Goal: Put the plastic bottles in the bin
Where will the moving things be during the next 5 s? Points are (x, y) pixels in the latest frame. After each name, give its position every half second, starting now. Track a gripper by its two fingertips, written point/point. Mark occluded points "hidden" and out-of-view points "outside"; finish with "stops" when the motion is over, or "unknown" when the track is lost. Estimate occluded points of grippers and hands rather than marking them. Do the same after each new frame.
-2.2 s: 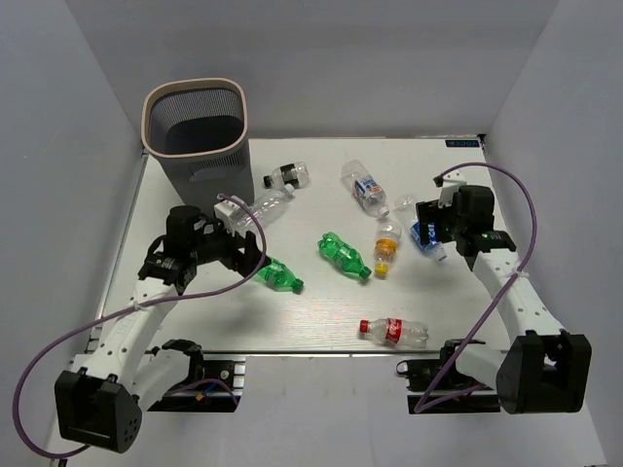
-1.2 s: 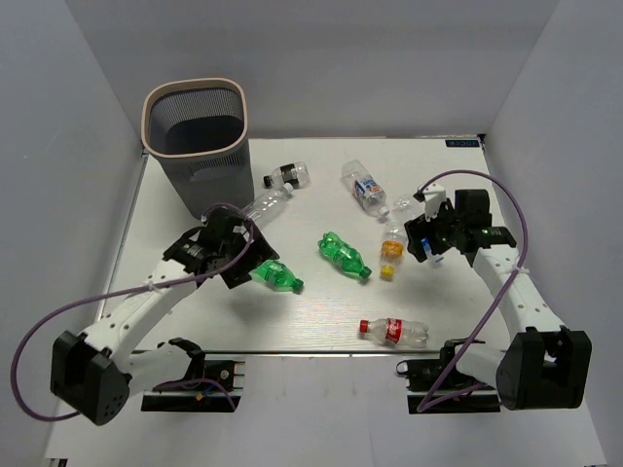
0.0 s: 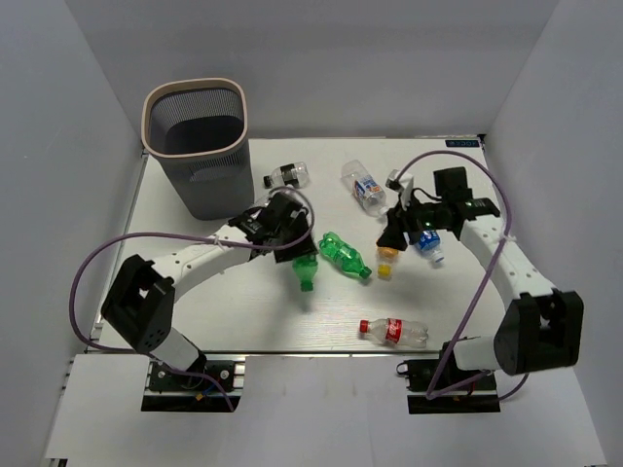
green plastic bottle: (304, 263) hidden hidden (203, 172) stops
green plastic bottle: (344, 255) (344, 255) (344, 255) (344, 255) (341, 219) (310, 141) (260, 89) (228, 99) (215, 139) (213, 162) (213, 162)
robot's left gripper: (298, 256)/(317, 251) (278, 106)/(304, 104) (181, 102)/(210, 90) (207, 111)/(243, 109) (271, 213)/(295, 225) (260, 271)/(285, 281) (267, 275)/(292, 285) (275, 281)/(300, 292) (273, 274)/(298, 288) (267, 227)/(293, 246) (264, 203)/(287, 222)
robot's right gripper: (376, 243)/(383, 232) (355, 244)/(369, 231) (343, 253)/(358, 239) (339, 262)/(356, 246) (343, 261)/(355, 249) (308, 128)/(321, 109) (247, 94)/(257, 72) (212, 114)/(222, 90) (212, 125)/(227, 95) (342, 51)/(364, 38) (383, 215)/(400, 205)

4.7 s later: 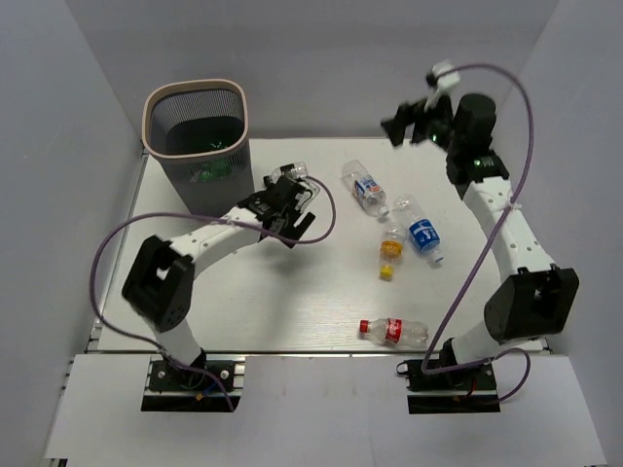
green plastic bottle: (214, 162) (212, 162) (212, 162) (210, 161) (211, 161) (211, 161) hidden (210, 161) (203, 158) (199, 156) (198, 156)
clear unlabeled bottle: hidden (263, 212) (263, 212) (263, 215) (277, 228) (300, 192) hidden hidden (218, 167) stops
robot's left gripper: (264, 217)/(289, 236) (263, 197)/(286, 215) (259, 197)/(280, 215) (257, 198)/(274, 211) (278, 212)/(291, 223) (310, 194)/(323, 204) (274, 78)/(297, 82) (174, 69)/(210, 58) (206, 99)/(243, 98) (280, 204)/(303, 216) (280, 258)/(304, 266)
robot's right gripper: (381, 122)/(408, 109) (386, 218)/(404, 206) (389, 231)/(406, 220) (388, 237)/(404, 227) (386, 237)/(402, 228) (390, 236)/(399, 231) (402, 229)/(403, 228) (392, 231)/(411, 222) (373, 177)/(393, 165) (356, 189)/(374, 179) (358, 191)/(366, 185)

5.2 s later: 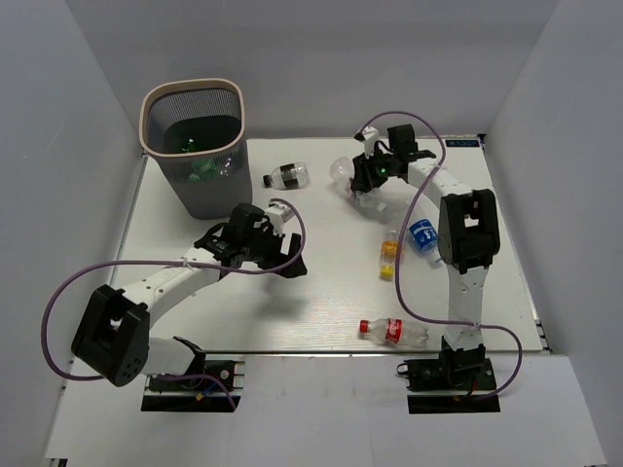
clear bottle with blue and orange label: (355, 184) (282, 90) (229, 89) (205, 106) (206, 130) (213, 161) stops
robot's left gripper: (283, 262)/(306, 271) (285, 279)/(307, 289) (287, 291)/(309, 301) (291, 300)/(313, 310) (294, 302)/(314, 314) (305, 268)/(327, 283) (304, 206)/(325, 227) (284, 170)/(302, 192) (275, 159)/(295, 179) (274, 165)/(294, 181) (302, 180)/(314, 191)
robot's right gripper: (351, 187)/(361, 180) (282, 95)/(288, 77) (228, 101)/(236, 80) (204, 122)/(212, 103) (201, 129)/(218, 96) (254, 69)/(254, 69) (415, 153)/(415, 153) (411, 217)/(412, 216) (407, 223)/(409, 221) (406, 222)/(409, 220) (397, 225)/(420, 213)

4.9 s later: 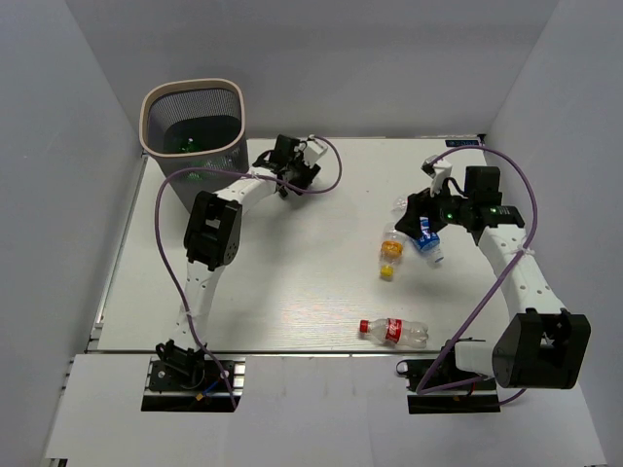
small bottle with black label: hidden (311, 105) (229, 77) hidden hidden (194, 173) stops
clear bottle with blue label: (420, 230) (420, 230) (420, 230) (420, 230) (420, 229) (395, 197) (315, 104) (267, 50) (229, 79) (223, 107) (227, 141)
robot's left gripper: (295, 177)/(307, 188) (307, 108)/(324, 118) (223, 81)/(246, 79) (185, 94)/(222, 87) (280, 145)/(303, 158) (292, 260)/(311, 269) (297, 276)/(316, 286) (301, 288)/(321, 299) (304, 297)/(323, 309) (299, 303)/(318, 315) (309, 286)/(328, 300)
robot's right gripper: (396, 226)/(417, 213) (407, 218)/(429, 212) (412, 221)/(421, 218) (407, 232)/(432, 223) (410, 229)/(435, 221) (411, 209)/(424, 204) (315, 112)/(323, 98) (254, 58)/(266, 40) (214, 91)/(225, 73) (204, 118)/(224, 88) (208, 109)/(226, 83)

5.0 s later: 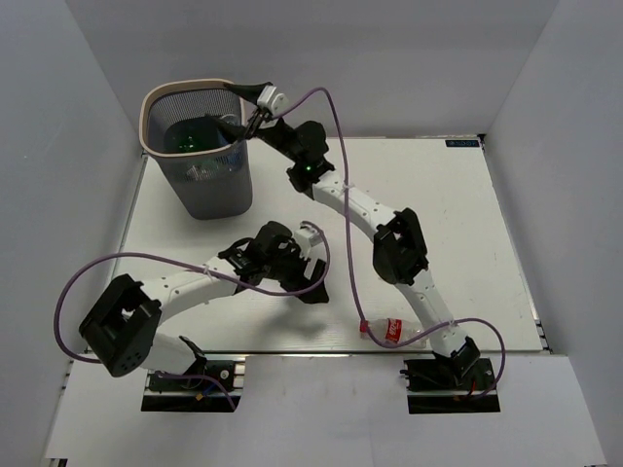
bottle with orange label and yellow cap: hidden (391, 250) (391, 250) (382, 245) (336, 194) (263, 113) (221, 148) (196, 166) stops
cola bottle with red label: (394, 331) (394, 331) (394, 331) (394, 331) (394, 331) (394, 331) (394, 331) (394, 331) (394, 327) (392, 313) (314, 160)
robot's left gripper: (309, 286)/(328, 299) (349, 248)/(371, 260) (382, 238)/(410, 248) (375, 246)/(393, 253) (342, 188)/(363, 194) (236, 92)/(260, 85) (174, 111)/(207, 95) (280, 147)/(304, 156) (285, 230)/(305, 241) (279, 249)/(301, 259) (271, 291)/(292, 296)
robot's right gripper: (208, 109)/(226, 83) (438, 41)/(438, 41) (455, 200)/(455, 200) (461, 198)/(461, 198) (417, 253)/(430, 234) (398, 293)/(402, 276) (389, 297)/(394, 275) (383, 318)/(383, 294) (393, 346)/(389, 322) (388, 331)/(388, 317) (296, 148)/(305, 131)

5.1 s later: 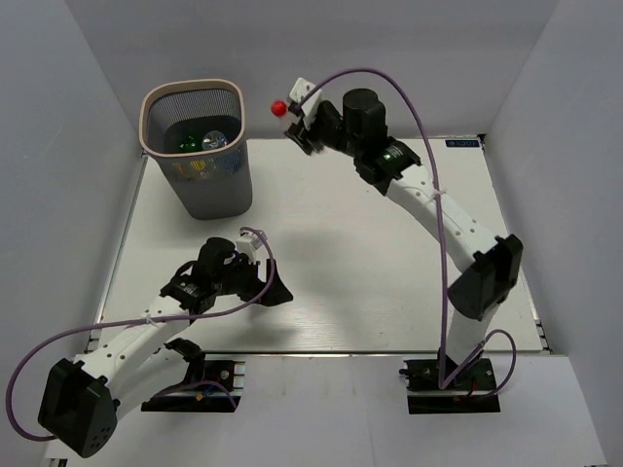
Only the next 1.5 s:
cola bottle with red label: (297, 126) (227, 115) (217, 134) (219, 132)
robot's left gripper: (271, 291)/(292, 296) (274, 292)/(295, 297) (274, 298)/(295, 303) (282, 284)/(302, 290)
robot's right gripper: (285, 132)/(294, 116) (213, 112)/(221, 94) (205, 129)/(223, 99) (287, 102)/(314, 76)

